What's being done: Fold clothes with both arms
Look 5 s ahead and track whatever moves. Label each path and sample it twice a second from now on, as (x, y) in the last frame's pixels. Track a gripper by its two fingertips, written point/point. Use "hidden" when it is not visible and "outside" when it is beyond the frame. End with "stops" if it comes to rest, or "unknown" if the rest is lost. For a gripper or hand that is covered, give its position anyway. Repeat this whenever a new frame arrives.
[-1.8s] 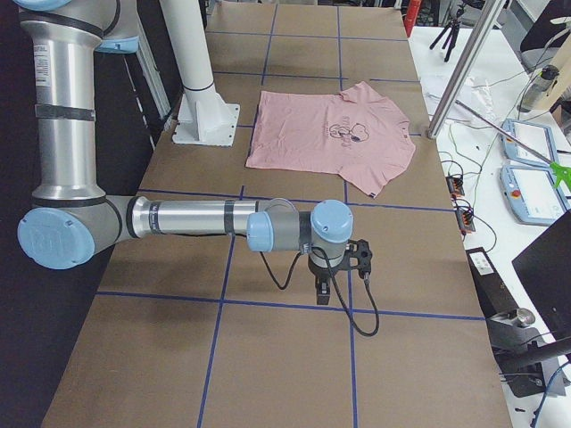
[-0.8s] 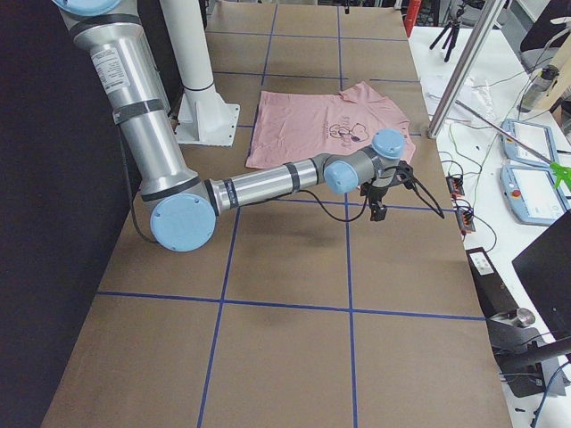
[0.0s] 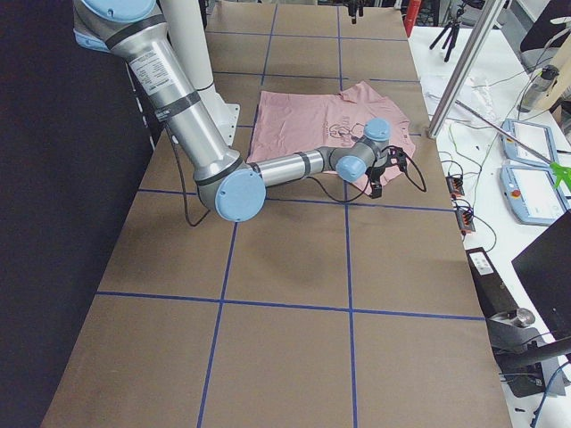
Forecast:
robot's left gripper: (360, 18)/(354, 25) (360, 17)/(354, 24) (361, 17)/(354, 24) (361, 16)/(354, 24) (360, 16)/(354, 23) (360, 16)/(354, 23) (360, 16)/(354, 23) (360, 16)/(353, 23) (360, 16)/(353, 23) (361, 16)/(354, 23) (362, 32)/(361, 40)
robot's right gripper: (370, 178)/(374, 197) (372, 180)/(377, 198) (371, 185)/(376, 202) (371, 189)/(374, 201) (372, 194)/(372, 195) (376, 176)/(377, 176) (369, 152)/(369, 153) (371, 143)/(371, 143) (375, 136)/(375, 137) (372, 129)/(376, 140) (364, 124)/(366, 140)

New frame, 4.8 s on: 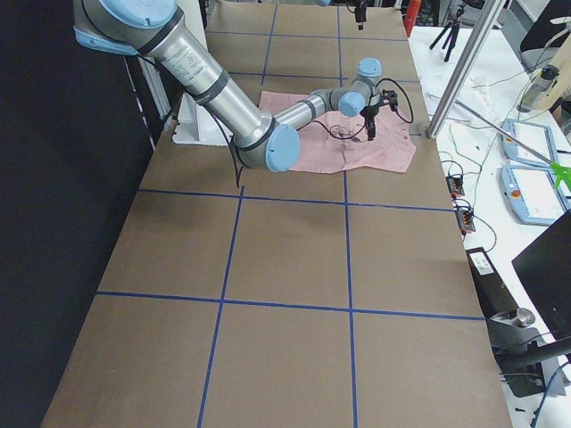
robot's left gripper: (363, 22)/(360, 30) (360, 53)/(361, 61) (359, 74)/(361, 83) (363, 80)/(364, 89) (363, 81)/(365, 90) (364, 86)/(365, 87) (364, 84)/(364, 84) (366, 98)/(366, 98) (373, 108)/(373, 108) (370, 107)/(373, 111) (353, 92)/(356, 99)
robot's right gripper: (367, 124)/(370, 140) (359, 132)/(360, 149) (360, 140)/(361, 159) (360, 140)/(361, 159) (360, 140)/(361, 159) (360, 141)/(361, 160) (359, 144)/(360, 162) (358, 146)/(359, 165) (357, 148)/(358, 167) (356, 149)/(357, 167) (343, 149)/(342, 168)

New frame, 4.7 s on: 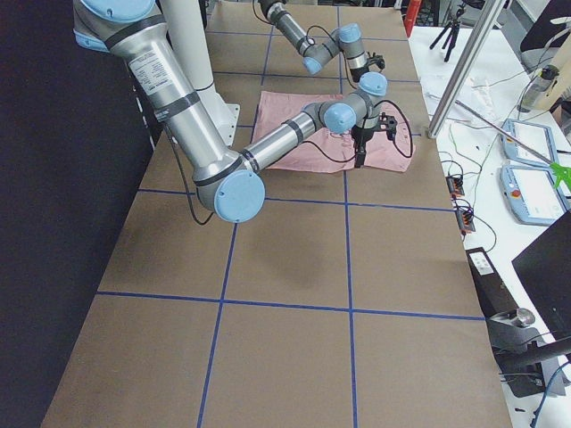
robot's left gripper: (367, 102)/(370, 108) (341, 86)/(343, 93) (314, 71)/(314, 78) (310, 68)/(311, 76) (310, 68)/(311, 76) (310, 69)/(310, 76) (310, 69)/(310, 76) (310, 68)/(310, 75) (306, 71)/(307, 78) (279, 86)/(284, 94) (267, 89)/(273, 98)
robot's right gripper: (355, 149)/(356, 167) (330, 149)/(328, 169) (288, 149)/(284, 167) (264, 151)/(259, 168) (258, 154)/(254, 171) (254, 156)/(249, 172) (252, 160)/(249, 171) (248, 165)/(248, 165) (249, 160)/(249, 161) (251, 155)/(250, 155) (251, 154)/(251, 154)

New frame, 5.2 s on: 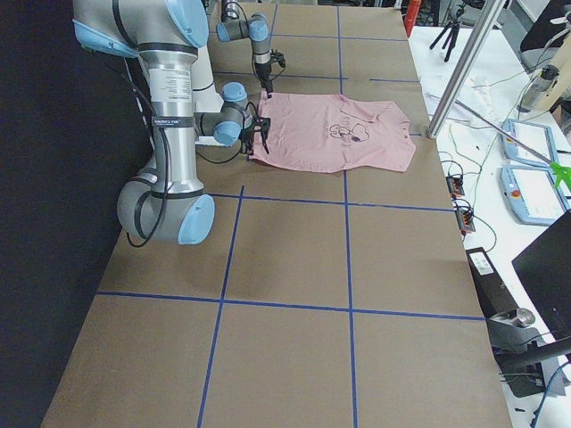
pink T-shirt: (331, 133) (331, 133) (331, 133) (329, 132) (325, 129) (317, 128) (309, 127) (316, 127) (326, 126) (332, 124) (335, 124)
robot's left gripper: (264, 89)/(269, 99) (263, 90)/(268, 99) (264, 93)/(267, 98) (265, 95)/(265, 95) (257, 84)/(257, 85) (236, 73)/(236, 73) (240, 65)/(240, 65) (272, 61)/(272, 62) (311, 65)/(311, 65) (341, 73)/(341, 73) (349, 79)/(350, 79)
robot's right gripper: (251, 154)/(251, 154) (251, 154)/(251, 154) (252, 153)/(252, 153) (252, 152)/(252, 152) (249, 149)/(249, 149) (228, 143)/(228, 144) (229, 137)/(229, 137) (283, 129)/(283, 129) (340, 133)/(340, 133) (360, 141)/(360, 142) (367, 152)/(367, 152)

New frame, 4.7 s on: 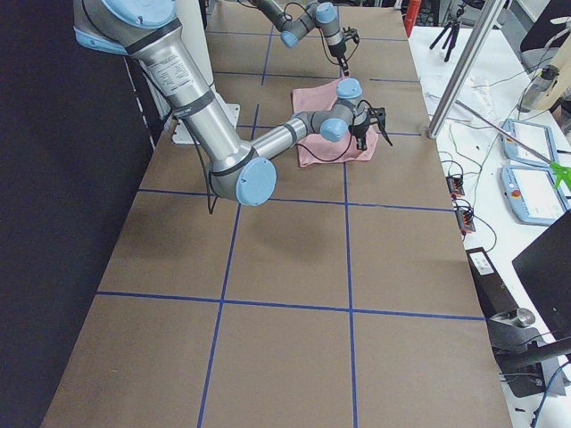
robot's right gripper: (364, 148)/(364, 149) (369, 150)/(369, 150) (376, 148)/(376, 148) (377, 149)/(377, 149) (371, 148)/(371, 149) (367, 147)/(367, 159) (352, 142)/(350, 160) (328, 148)/(324, 164) (314, 152)/(311, 167) (308, 154)/(305, 168) (305, 160)/(303, 170)

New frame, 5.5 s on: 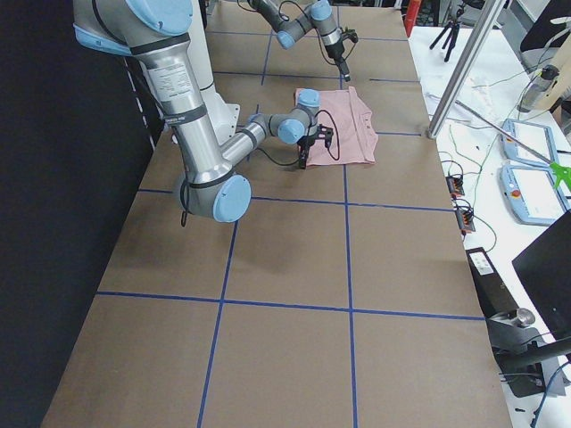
pink T-shirt: (335, 127) (335, 127) (321, 134) (304, 142) (288, 150) stops
robot's left gripper: (343, 75)/(348, 82) (343, 75)/(348, 82) (343, 75)/(348, 82) (343, 74)/(347, 81) (340, 76)/(344, 83) (322, 81)/(327, 89) (285, 94)/(292, 103) (273, 100)/(281, 109) (273, 101)/(281, 110) (275, 104)/(281, 110) (278, 107)/(278, 107)
robot's right gripper: (304, 159)/(303, 169) (304, 160)/(304, 162) (301, 160)/(300, 161) (265, 165)/(265, 165) (228, 164)/(228, 165) (240, 139)/(234, 153) (269, 122)/(262, 141) (281, 118)/(274, 136) stops

